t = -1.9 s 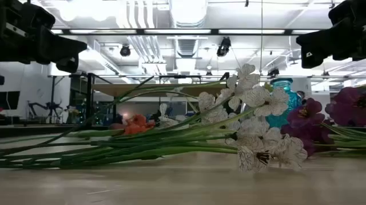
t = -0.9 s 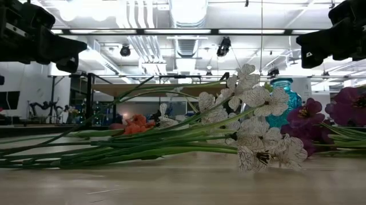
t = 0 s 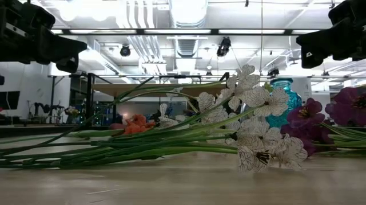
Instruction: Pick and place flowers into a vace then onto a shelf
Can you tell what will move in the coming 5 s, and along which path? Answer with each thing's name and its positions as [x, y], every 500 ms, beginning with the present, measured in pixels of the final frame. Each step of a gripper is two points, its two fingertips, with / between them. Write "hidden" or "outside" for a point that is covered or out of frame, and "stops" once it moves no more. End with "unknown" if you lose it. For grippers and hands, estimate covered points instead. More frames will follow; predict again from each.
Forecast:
robot's left gripper: [85, 42]/[85, 42] [85, 42]/[85, 42] [85, 42]/[85, 42] [85, 41]/[85, 41] [90, 14]/[90, 14] outside outside [137, 15]/[136, 7] [153, 9]/outside [176, 48]/[165, 37] [166, 54]/[156, 43]
robot's right gripper: [298, 40]/[297, 40] [298, 40]/[297, 40] [298, 40]/[297, 40] [298, 36]/[297, 37] [293, 16]/[291, 18] outside/[288, 3] outside/[275, 1] [300, 4]/[286, 18] [313, 7]/[297, 22] [333, 11]/[313, 28] [336, 15]/[316, 31]

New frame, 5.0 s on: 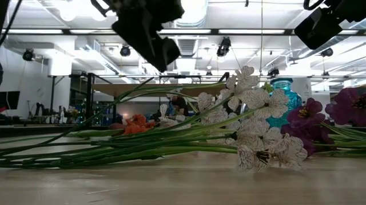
robot's left gripper: [166, 54]/[156, 43] [153, 39]/[148, 31] [166, 49]/[162, 43] [163, 85]/[158, 81] [121, 48]/[117, 42] [103, 23]/[97, 14] [103, 25]/[98, 17] [124, 23]/[120, 16] [134, 39]/[130, 33] [144, 55]/[141, 50] [146, 60]/[142, 56]
robot's right gripper: [336, 15]/[316, 31] [332, 13]/[312, 29] [325, 0]/[305, 18] [326, 1]/[306, 18] [326, 1]/[306, 18] [326, 1]/[306, 18] [326, 0]/[306, 18] [326, 1]/[306, 18] [326, 1]/[306, 19] [326, 2]/[306, 19] [342, 20]/[319, 36]

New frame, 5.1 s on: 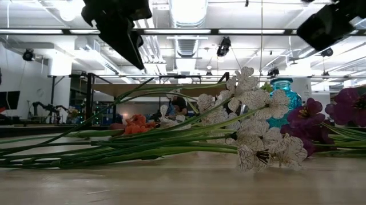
purple flower bunch: [339, 126] [339, 126] [339, 126] [339, 126] [332, 102] [322, 66] [309, 33] [292, 15] [284, 16] [277, 15] [276, 17]
robot's right gripper: [361, 19]/[335, 37] outside outside outside outside outside [357, 60]/[356, 60] [281, 8]/[281, 8] outside outside [267, 14]/[267, 14]

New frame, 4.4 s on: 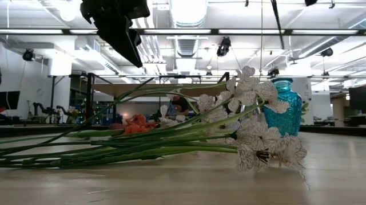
purple flower bunch: [277, 14] [276, 16] [275, 19] [276, 27] [278, 35] [279, 39] [273, 38] [266, 42] [259, 46] stops
robot's left gripper: [143, 54]/[140, 49] [143, 54]/[140, 49] [143, 54]/[140, 49] [143, 54]/[140, 49] [144, 53]/[140, 49] [143, 53]/[140, 49] [143, 53]/[140, 49] [143, 54]/[140, 49] [140, 46]/[137, 41] [143, 30]/[141, 23] [134, 44]/[131, 40]
robot's right gripper: outside [266, 9]/[266, 9] [270, 29]/[270, 30] [273, 44]/[273, 44] [275, 59]/[275, 59] [276, 61]/[276, 61] [274, 55]/[275, 59] [274, 37]/[275, 44] [297, 22]/[295, 34] [306, 23]/[303, 34] [327, 33]/[323, 39]

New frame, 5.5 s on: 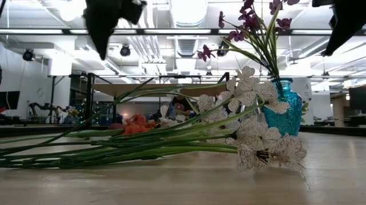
pink tulip: [77, 134] [77, 134] [77, 134] [77, 134] [77, 134] [77, 134] [78, 134] [77, 128] [82, 102] [105, 57] [132, 25]
robot's left gripper: [102, 49]/[103, 47] [66, 77]/[71, 79] [62, 95]/[66, 101] [67, 106]/[70, 113] [70, 113]/[75, 120] [63, 126]/[67, 133] [59, 131]/[62, 137] [55, 132]/[55, 132] [62, 92]/[62, 92] [106, 53]/[106, 53] outside
robot's right gripper: [328, 52]/[326, 55] [330, 52]/[327, 55] [336, 53]/[331, 56] [336, 53]/[331, 56] [336, 53]/[331, 56] [337, 53]/[332, 56] [339, 53]/[333, 56] [340, 53]/[333, 56] [325, 26]/[320, 33] outside/[294, 6] outside

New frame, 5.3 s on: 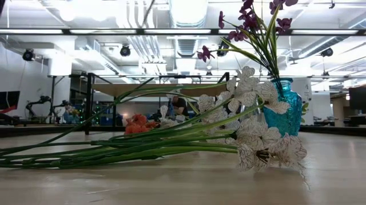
pink tulip: [147, 14] [164, 10] hidden [240, 12] [259, 9] [264, 8] [271, 7] [281, 9] [296, 4] stops

